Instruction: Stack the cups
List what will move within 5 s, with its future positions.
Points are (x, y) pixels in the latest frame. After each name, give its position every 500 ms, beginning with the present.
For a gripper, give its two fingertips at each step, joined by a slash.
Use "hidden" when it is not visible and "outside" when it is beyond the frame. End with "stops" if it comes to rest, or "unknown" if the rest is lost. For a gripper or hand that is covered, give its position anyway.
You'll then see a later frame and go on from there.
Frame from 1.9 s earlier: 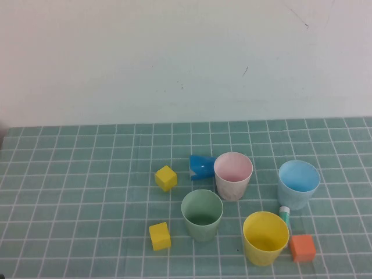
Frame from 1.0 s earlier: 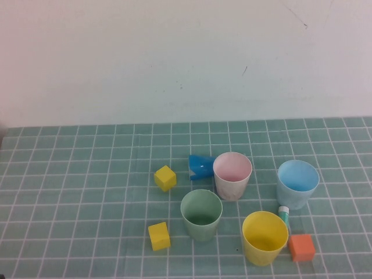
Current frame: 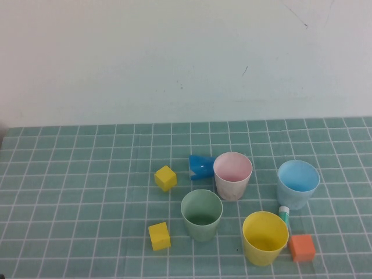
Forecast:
robot's left gripper: outside outside outside outside outside outside outside outside (43, 186)/(43, 186) (143, 114)/(143, 114) (209, 141)/(214, 142)

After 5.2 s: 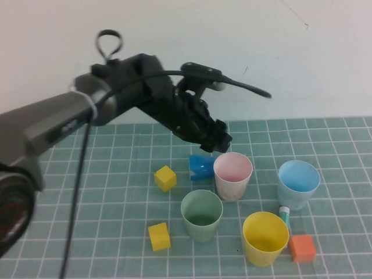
pink cup: (233, 176) (233, 176) (231, 170) (229, 164) (214, 165) (200, 201) (199, 207) stops
robot's left gripper: (208, 138)/(225, 147) (210, 139)/(228, 152) (212, 156)/(224, 164) (219, 152)/(219, 153) (201, 146)/(201, 146) (187, 182)/(188, 182) (187, 181)/(190, 184) (174, 134)/(182, 140) (89, 43)/(89, 44) (26, 104)/(27, 105) (20, 164)/(21, 164)
robot's right gripper: outside outside outside outside outside outside outside outside (330, 180)/(330, 180) (309, 173)/(313, 168) (306, 175)/(318, 162)

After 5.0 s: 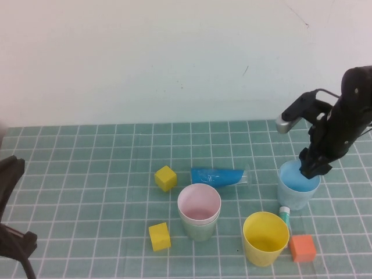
blue cup: (298, 184) (302, 180) (275, 176) (273, 189) (269, 200) (271, 224) (268, 231) (267, 231) (267, 231) (267, 199) (210, 175)
yellow cup: (265, 238) (265, 238) (265, 238) (265, 238) (265, 238) (265, 238) (265, 238) (265, 238) (265, 238) (265, 206) (206, 183)
orange cube: (302, 248) (302, 248) (302, 248) (302, 248) (302, 248) (302, 248) (302, 248) (302, 248) (302, 248) (311, 249) (311, 249)
robot's left gripper: (20, 164)/(21, 164) (17, 157)/(17, 157) (17, 157)/(17, 157) (18, 158)/(18, 158) (20, 159)/(20, 159) (20, 160)/(20, 160) (23, 163)/(23, 163) (39, 171)/(39, 171) (39, 169)/(39, 169) stops
robot's right gripper: (306, 175)/(318, 162) (309, 178)/(310, 177) (288, 157)/(288, 157) (274, 171)/(274, 171) (275, 186)/(276, 185) (277, 211)/(277, 211) (283, 205)/(289, 192) (273, 203)/(284, 186) (274, 229)/(280, 217) (273, 175)/(274, 173) (213, 170)/(214, 169)

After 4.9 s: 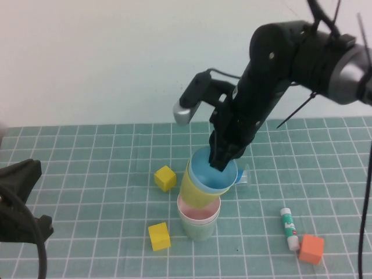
blue cup: (210, 173) (210, 184) (203, 198) (201, 196) stops
yellow cup: (206, 181) (207, 191) (203, 204) stops
robot's left gripper: (38, 167)/(38, 167) (38, 166)/(38, 166) (39, 166)/(39, 166) (30, 167)/(30, 167) (3, 212)/(3, 212) (5, 224)/(5, 224) (6, 224)/(6, 224) (2, 247)/(2, 247) outside stops
robot's right gripper: (215, 162)/(216, 161) (214, 173)/(216, 171) (216, 143)/(223, 130) outside outside outside outside outside outside stops

